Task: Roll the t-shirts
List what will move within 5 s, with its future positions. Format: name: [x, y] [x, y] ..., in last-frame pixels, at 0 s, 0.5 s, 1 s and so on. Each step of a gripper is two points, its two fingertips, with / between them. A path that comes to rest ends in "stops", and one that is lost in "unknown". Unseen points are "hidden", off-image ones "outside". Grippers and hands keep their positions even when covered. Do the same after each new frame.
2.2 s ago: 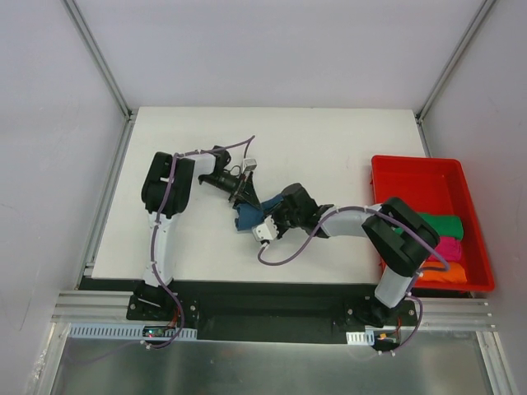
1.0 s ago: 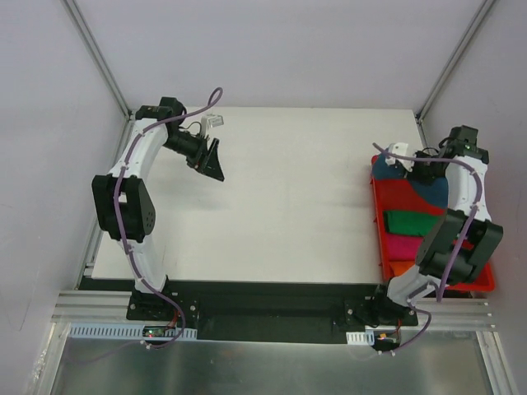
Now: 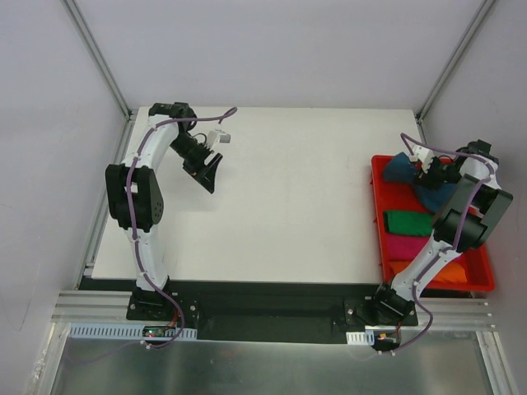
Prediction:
blue rolled t-shirt: [421, 181] [415, 186] [409, 198] [401, 205] [392, 187] [412, 175] [414, 183] [405, 185] [396, 184] [381, 191] [370, 181]
red plastic bin: [427, 222] [426, 221] [422, 221] [416, 220] [408, 220] [407, 221] [407, 221] [366, 198] [367, 216] [366, 222] [366, 222]
green rolled t-shirt: [423, 225] [422, 223] [418, 223] [412, 222] [404, 224] [403, 224] [403, 224] [359, 198] [361, 214] [365, 224] [363, 224]
pink rolled t-shirt: [424, 248] [423, 247] [421, 247] [416, 247] [411, 248] [411, 249] [411, 249] [361, 222] [358, 239] [358, 248] [357, 248]
orange rolled t-shirt: [428, 272] [427, 271] [426, 270] [424, 268] [420, 270] [420, 270] [420, 270] [369, 243] [357, 264] [355, 272] [355, 272]
robot's left gripper: [205, 184]/[213, 191] [235, 170]/[246, 179] [285, 156]/[300, 162] [286, 168]/[301, 170] [283, 153]/[300, 153] [327, 170]/[343, 170] [340, 193]/[353, 194] [306, 163]/[315, 164] [321, 169]/[329, 172] [316, 167]/[330, 174] [284, 142]/[298, 144]
robot's right gripper: [413, 180]/[416, 175] [405, 188]/[406, 182] [397, 210]/[398, 205] [390, 202]/[391, 196] [380, 185]/[383, 180] [407, 169]/[413, 165] [408, 180]/[414, 178] [399, 180]/[405, 177] [387, 179]/[392, 176] [375, 187]/[378, 182] [365, 177]/[366, 172]

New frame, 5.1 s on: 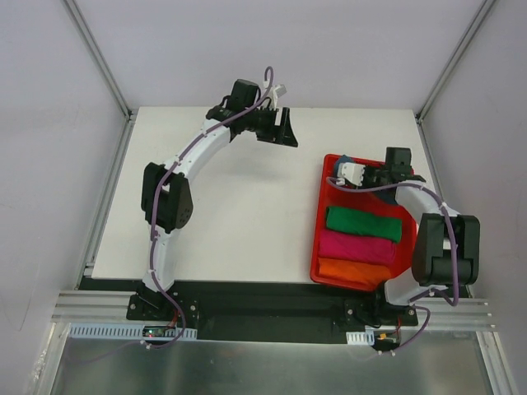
blue rolled t-shirt: [368, 179] [362, 198] [366, 201] [369, 205] [368, 207] [365, 210] [366, 210] [368, 211] [375, 210] [384, 209] [393, 209]
red plastic bin: [366, 222] [366, 222] [366, 222] [366, 222] [366, 222] [366, 222] [366, 222] [366, 222] [373, 223] [383, 224] [393, 225]
green rolled t-shirt: [363, 224] [363, 225] [364, 226] [365, 228] [365, 229] [364, 231] [364, 232] [365, 232] [373, 232] [383, 232] [394, 231]
pink rolled t-shirt: [357, 248] [357, 248] [357, 249] [357, 250] [357, 251] [357, 252] [357, 252] [357, 252] [367, 253] [380, 253] [393, 254]
orange rolled t-shirt: [355, 272] [355, 272] [355, 273] [355, 273] [355, 273] [355, 273] [355, 273] [355, 273] [365, 274] [380, 276] [394, 277]
robot's left gripper: [284, 142]/[298, 144] [282, 144]/[296, 147] [282, 144]/[296, 147] [272, 132]/[285, 133] [249, 134]/[262, 134] [242, 135]/[256, 138] [241, 135]/[256, 138] [241, 135]/[256, 138] [236, 128]/[255, 134] [249, 187]/[267, 198] [312, 226]/[324, 236]
robot's right gripper: [361, 180]/[362, 174] [355, 200]/[355, 194] [361, 209]/[361, 201] [374, 219]/[375, 189] [353, 186]/[360, 176] [341, 205]/[341, 205] [378, 176]/[378, 176] [386, 211]/[386, 211] [384, 169]/[409, 160] [362, 162]/[390, 153] [377, 167]/[409, 160]

